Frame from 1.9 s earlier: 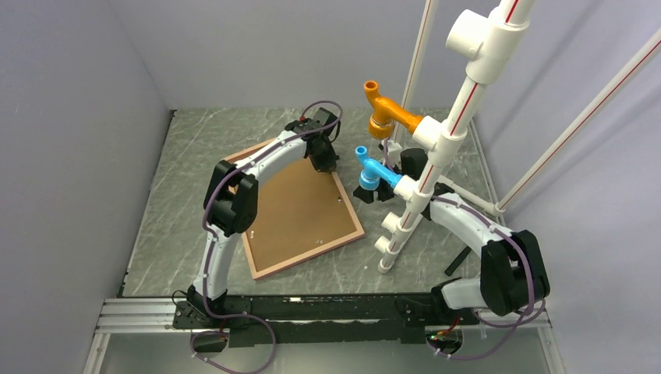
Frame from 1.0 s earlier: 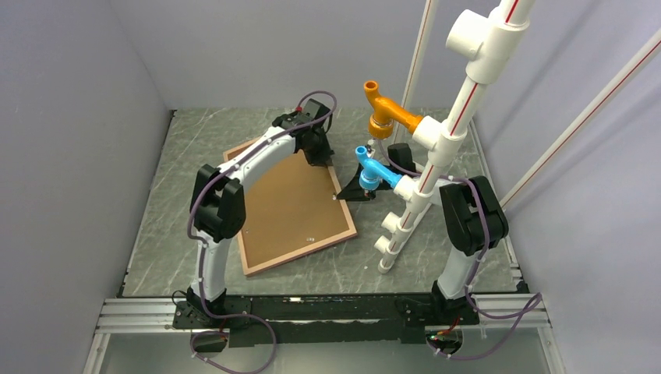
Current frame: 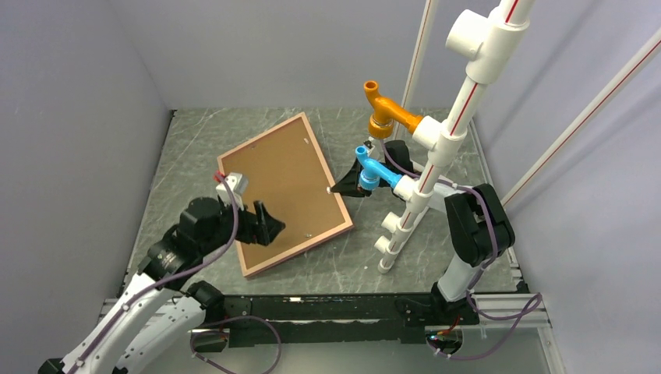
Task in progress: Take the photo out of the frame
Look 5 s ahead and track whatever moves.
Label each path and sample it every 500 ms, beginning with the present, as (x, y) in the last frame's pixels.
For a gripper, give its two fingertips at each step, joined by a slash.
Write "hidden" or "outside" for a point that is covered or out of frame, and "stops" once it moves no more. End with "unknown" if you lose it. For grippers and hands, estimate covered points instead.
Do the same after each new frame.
pink picture frame: (280, 192) (279, 190) (279, 186) (278, 178) (272, 167) (270, 164) (278, 167) (285, 168) (297, 173) (305, 185) (306, 190)
photo of building and sky: hidden hidden hidden hidden hidden hidden (280, 167) (280, 173) (289, 179) (295, 183) (295, 184)
brown backing board: (280, 192) (279, 190) (279, 186) (278, 178) (271, 167) hidden hidden (274, 174) (283, 180) (287, 185) (288, 186)
robot's left gripper: (261, 217)/(285, 223) (293, 227)/(319, 250) (294, 216)/(317, 235) (286, 217)/(301, 225) (278, 213)/(283, 215) (254, 215)/(261, 216) (262, 217)/(268, 217) (274, 223)/(279, 221) (291, 228)/(293, 225) (291, 248)/(301, 237) (273, 257)/(298, 249)
robot's right gripper: (332, 189)/(334, 191) (332, 184)/(334, 186) (330, 182)/(332, 184) (331, 177)/(333, 180) (322, 161)/(332, 171) (350, 157)/(365, 167) (351, 166)/(365, 174) (347, 184)/(362, 191) (348, 190)/(365, 195) (350, 199)/(367, 204) (351, 201)/(369, 206)

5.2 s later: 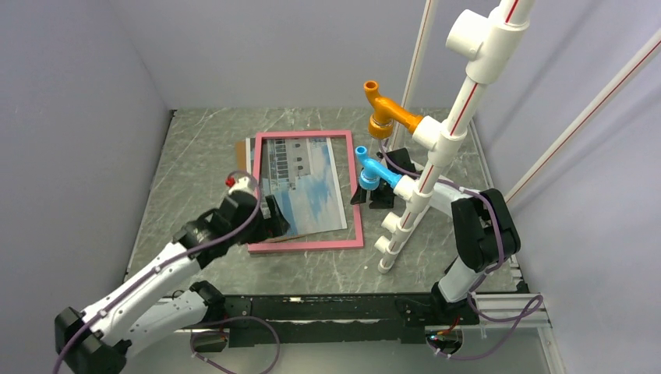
pink picture frame: (306, 190) (306, 190) (306, 190) (306, 190) (287, 192) (265, 195) (250, 199) (248, 201) (247, 204) (247, 204) (216, 204)
white pipe stand with taps: (444, 147) (444, 147) (444, 147) (444, 147) (443, 147) (441, 148) (420, 146) (435, 146) (447, 146) stops
robot's left gripper: (261, 233)/(289, 226) (239, 206)/(266, 203) (246, 209)/(262, 206) (252, 209)/(259, 208) (248, 203)/(253, 202) (215, 222)/(220, 220) (190, 232)/(204, 223) (215, 207)/(238, 196) (277, 188)/(297, 181) (297, 191)/(299, 190) (264, 196)/(268, 195)
robot's right gripper: (352, 202)/(369, 206) (347, 204)/(366, 206) (345, 202)/(362, 202) (347, 200)/(359, 200) (350, 196)/(354, 196) (315, 196)/(319, 196) (293, 202)/(303, 201) (305, 199)/(320, 200) (327, 192)/(342, 194) (340, 197)/(355, 199) (344, 203)/(358, 204)

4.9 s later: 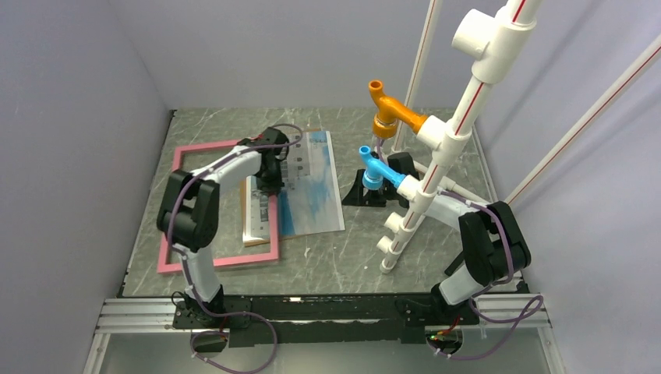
pink picture frame: (221, 204) (194, 206) (183, 206) (183, 204) (200, 200) (210, 203) (209, 205) stops
photo of building and sky: (291, 186) (291, 186) (291, 186) (293, 184) (305, 175) (314, 170) stops
brown backing board: (286, 187) (286, 187) (286, 187) (288, 185) (299, 176) (308, 172) stops
robot's left gripper: (272, 196)/(276, 195) (246, 200)/(249, 199) (235, 204)/(239, 204) (236, 204)/(241, 204) (251, 195)/(255, 195) (265, 193)/(269, 193) (253, 185)/(257, 184) (249, 190)/(263, 186) (275, 177)/(291, 173) (303, 193)/(319, 191) (302, 195)/(317, 193)
robot's right gripper: (343, 202)/(358, 203) (345, 204)/(360, 204) (346, 208)/(360, 208) (346, 210)/(361, 210) (350, 208)/(365, 209) (357, 201)/(374, 202) (366, 195)/(383, 199) (364, 198)/(381, 201) (368, 200)/(379, 204) (366, 207)/(374, 211) (366, 207)/(371, 211)

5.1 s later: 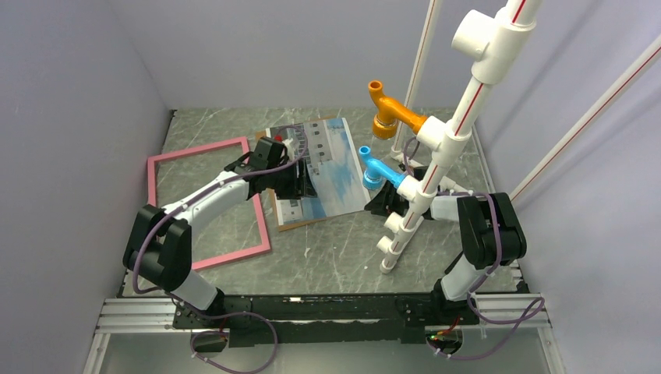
photo of building and sky: (316, 169) (316, 169) (316, 169) (316, 169) (316, 169) (316, 169) (316, 169) (319, 169) (344, 166) (353, 157) (346, 156)
robot's left gripper: (302, 197)/(316, 195) (303, 199)/(318, 197) (306, 201)/(320, 198) (302, 201)/(316, 199) (301, 202)/(315, 199) (301, 202)/(315, 199) (301, 202)/(315, 199) (297, 200)/(315, 197) (302, 192)/(320, 188) (306, 167)/(315, 157) (300, 152)/(310, 138)
robot's right gripper: (365, 207)/(371, 210) (363, 198)/(367, 200) (361, 200)/(366, 203) (369, 202)/(376, 206) (368, 203)/(373, 207) (366, 199)/(368, 201) (365, 196)/(365, 197) (366, 187)/(367, 187) (379, 164)/(379, 164) (342, 154)/(342, 154) (321, 176)/(321, 176)

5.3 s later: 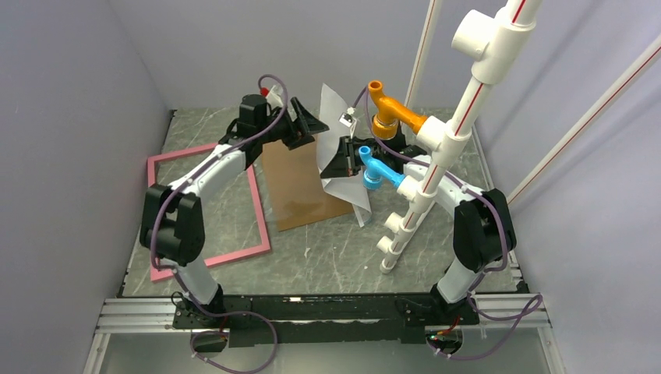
photo of building and sky: (343, 155) (332, 155) (322, 167) (316, 177) (316, 176) (314, 173) (276, 154) (263, 156) (283, 170) (292, 168) (297, 164)
robot's left gripper: (314, 138)/(327, 128) (325, 145)/(325, 145) (289, 155)/(289, 155) (286, 174)/(286, 174) (278, 183)/(286, 177) (282, 179)/(282, 179) (250, 130)/(250, 130) (272, 127)/(272, 127) (317, 150)/(317, 150) (322, 153)/(322, 153) (326, 147)/(339, 142)
robot's right gripper: (320, 176)/(320, 176) (318, 176)/(323, 175) (353, 158)/(367, 158) (361, 175)/(377, 176) (367, 180)/(385, 181) (367, 183)/(385, 183) (361, 185)/(380, 185) (358, 187)/(375, 187) (368, 180)/(386, 182) stops

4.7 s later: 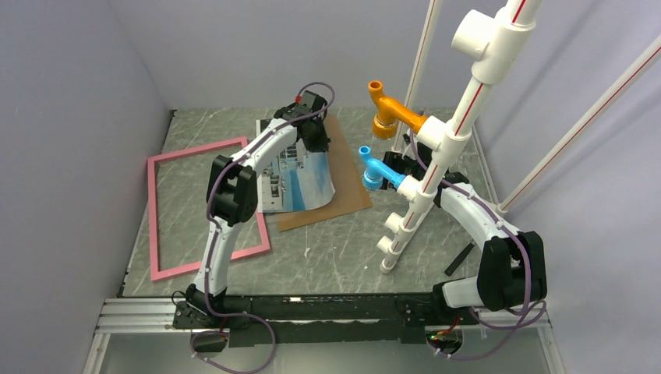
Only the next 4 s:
robot's left gripper: (327, 151)/(328, 150) (318, 136)/(339, 128) (257, 174)/(282, 169) (252, 203)/(277, 197) (254, 203)/(278, 196) (259, 198)/(281, 192) (264, 198)/(286, 191) (234, 172)/(262, 170) (199, 194)/(230, 194)
robot's right gripper: (371, 182)/(389, 185) (374, 186)/(392, 188) (374, 188)/(392, 189) (374, 192)/(392, 194) (374, 194)/(392, 196) (373, 194)/(391, 196) (375, 195)/(393, 197) (411, 188)/(441, 194) (435, 195)/(467, 203)

